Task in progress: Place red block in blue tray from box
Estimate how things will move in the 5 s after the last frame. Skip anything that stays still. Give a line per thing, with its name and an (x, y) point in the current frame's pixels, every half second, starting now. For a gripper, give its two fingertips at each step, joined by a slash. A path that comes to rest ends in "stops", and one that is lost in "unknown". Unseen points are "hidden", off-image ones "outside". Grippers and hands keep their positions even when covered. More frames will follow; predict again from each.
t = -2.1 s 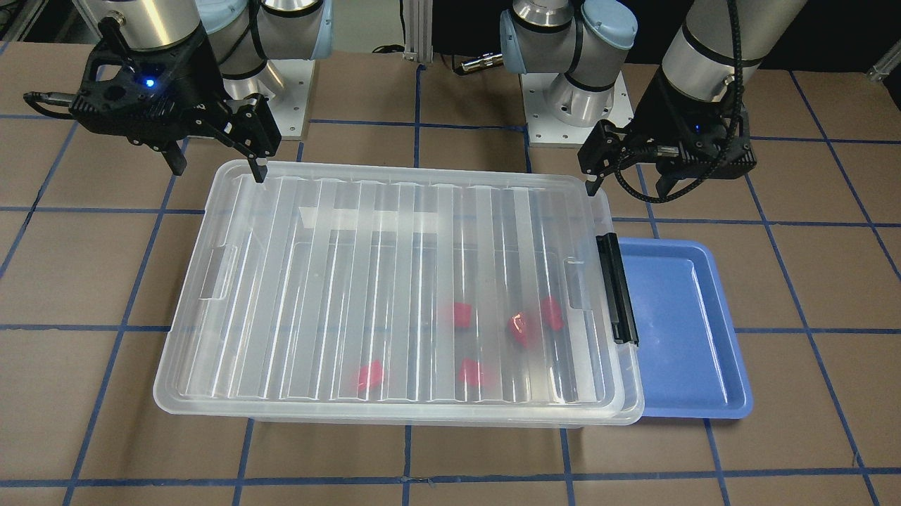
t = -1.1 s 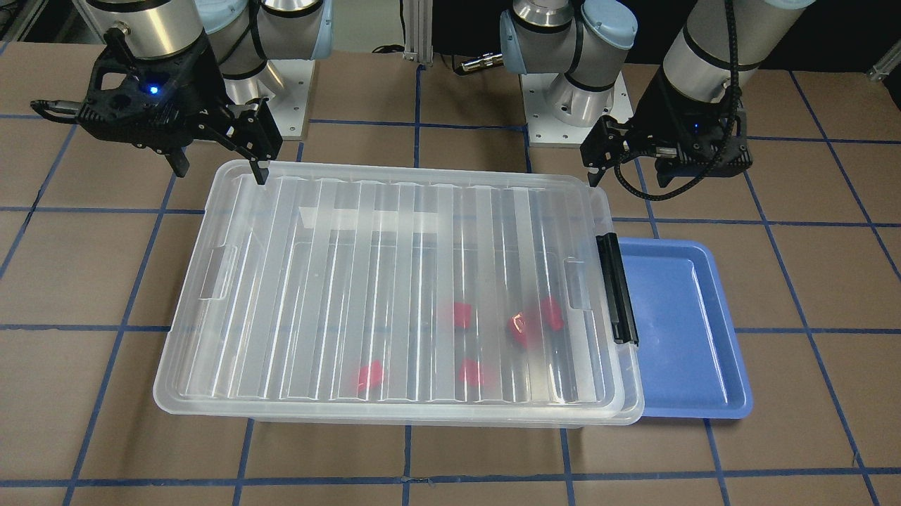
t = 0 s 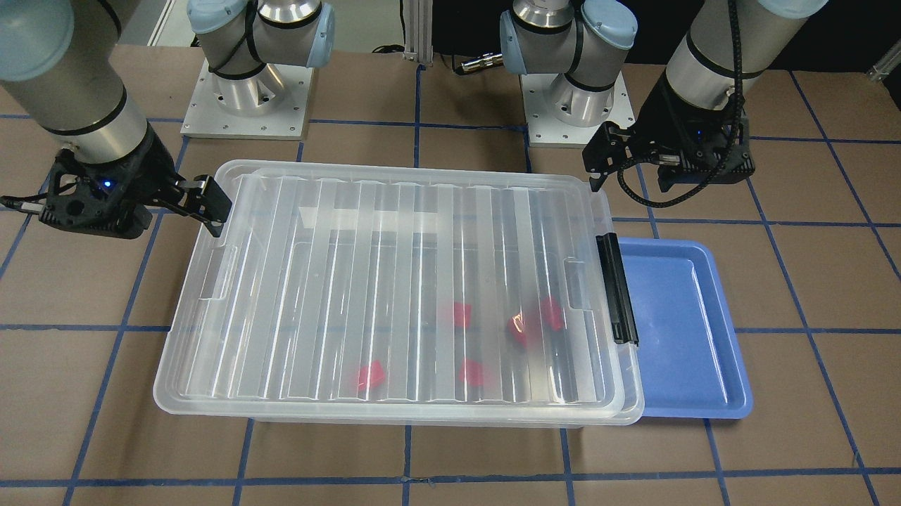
clear plastic box lid: (394, 288) (394, 288) (394, 288) (383, 288) (359, 288) (335, 288) (299, 287) (270, 285) (260, 284) (249, 282) (249, 282)
robot's left gripper: (657, 187)/(595, 187) (660, 192)/(597, 192) (658, 192)/(596, 195) (657, 194)/(596, 197) (657, 195)/(595, 198) (656, 198)/(595, 202) (652, 214)/(591, 217) (636, 232)/(575, 235) (606, 253)/(546, 255) (573, 283)/(522, 286) (559, 299)/(517, 302)
robot's right gripper: (219, 228)/(153, 221) (210, 255)/(149, 249) (209, 257)/(148, 253) (200, 259)/(139, 255) (183, 260)/(121, 256) (151, 259)/(88, 257) (115, 258)/(50, 256) (80, 252)/(14, 250) (64, 249)/outside (53, 251)/outside (19, 239)/outside

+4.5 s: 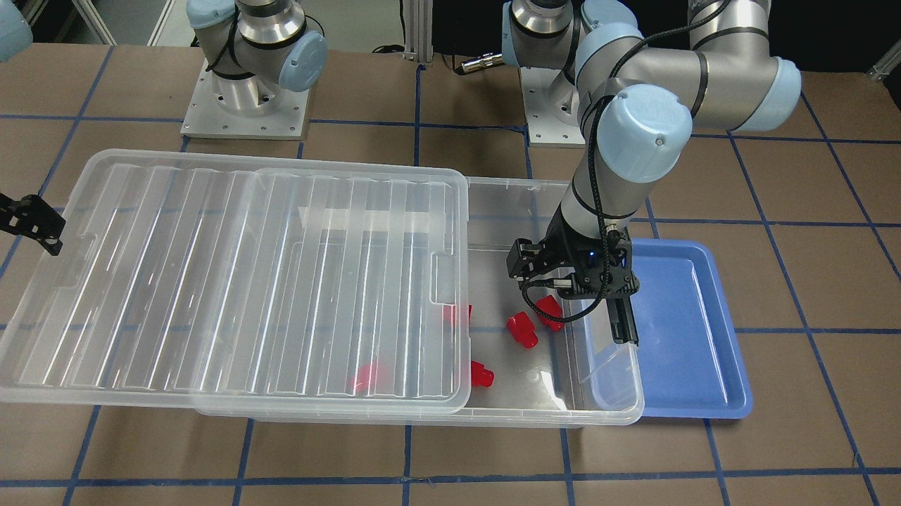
red block: (522, 329) (522, 329) (523, 330) (523, 332) (524, 333) (526, 334) (553, 330) (620, 317) (687, 304) (727, 300) (705, 315)
robot's left gripper: (573, 283)/(523, 285) (560, 299)/(517, 301) (548, 314)/(508, 318) (542, 324)/(503, 329) (537, 322)/(502, 326) (522, 323)/(508, 325) (532, 323)/(518, 325) (553, 293)/(537, 295) (647, 280)/(630, 283) (732, 287)/(716, 288) (707, 314)/(693, 314)
robot's right gripper: (54, 251)/outside (19, 240)/outside outside (48, 145)/outside (163, 150)/(86, 137) (192, 152)/(116, 139) (211, 157)/(136, 145) (211, 157)/(136, 145) (210, 156)/(135, 144) stops

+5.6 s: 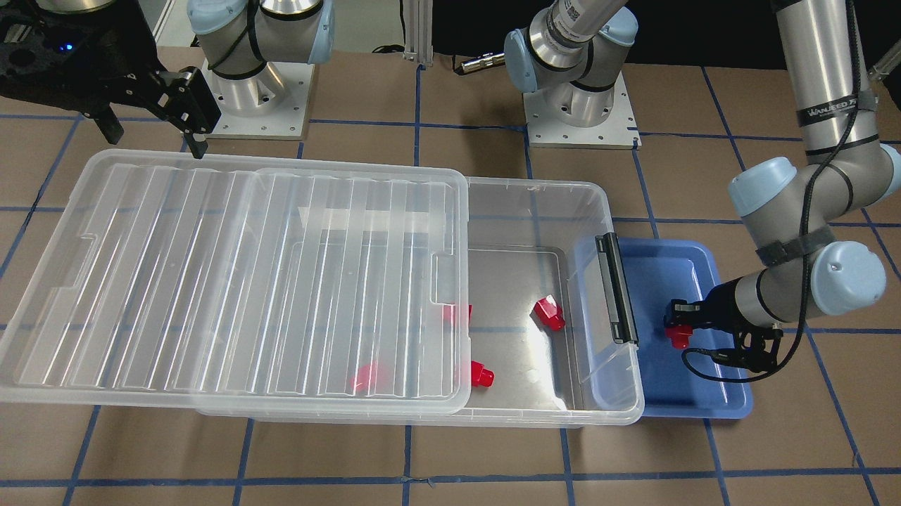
robot's left gripper: (682, 324)/(668, 322) (696, 325)/(658, 320) (749, 319)/(696, 315) (761, 265)/(699, 265) (695, 216)/(629, 213) (646, 190)/(581, 184) (641, 182)/(578, 175) stops
robot's right gripper: (199, 153)/(121, 139) (192, 152)/(114, 137) (195, 152)/(117, 137) (196, 151)/(118, 137) (203, 152)/(126, 138) (204, 153)/(127, 140) (183, 159)/(105, 147) (72, 191)/outside (15, 238)/outside (24, 244)/outside (38, 246)/outside

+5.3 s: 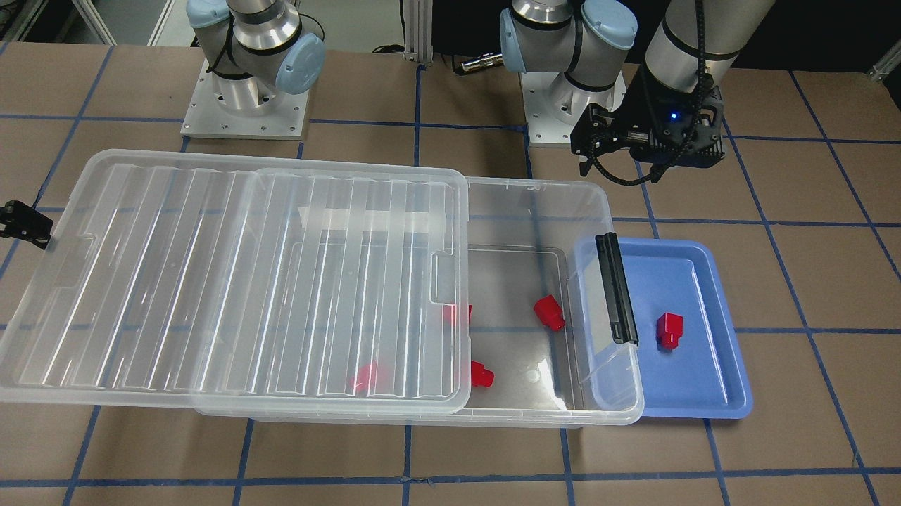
clear plastic box lid: (249, 282) (271, 284) (292, 286) (314, 287) (337, 287) (360, 288) (374, 288) (383, 288) stops
robot's right gripper: (50, 246)/outside (64, 249)/(2, 248) (90, 254)/(28, 254) (114, 259)/(52, 257) (135, 260)/(74, 256) (162, 260)/(102, 256) (171, 259)/(111, 254) (184, 260)/(125, 254) (178, 262)/(117, 257) (140, 238)/(69, 231) (194, 184)/(121, 173)

